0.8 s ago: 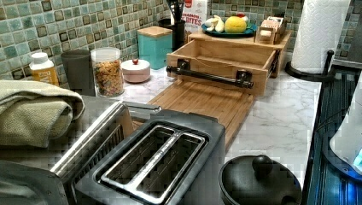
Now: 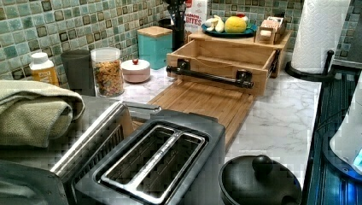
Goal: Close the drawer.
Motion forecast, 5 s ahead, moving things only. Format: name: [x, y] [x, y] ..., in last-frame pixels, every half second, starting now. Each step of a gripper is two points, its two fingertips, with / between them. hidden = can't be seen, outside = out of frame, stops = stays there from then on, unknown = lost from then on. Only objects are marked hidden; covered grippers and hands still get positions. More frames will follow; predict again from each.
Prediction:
wooden drawer with black handle: [221, 66] [221, 66] [221, 66] [221, 66] [221, 66] [221, 66] [222, 65] [226, 61] [232, 54] [236, 51] [236, 50]
black robot gripper: [179, 34]/[181, 32] [184, 49]/[186, 47] [190, 64]/[192, 62] [185, 76]/[188, 73] [186, 81]/[189, 78] [196, 85]/[198, 83] [203, 85]/[205, 83] [208, 80]/[211, 78] [218, 70]/[220, 68] [223, 64]/[225, 62] [224, 63]/[226, 61]

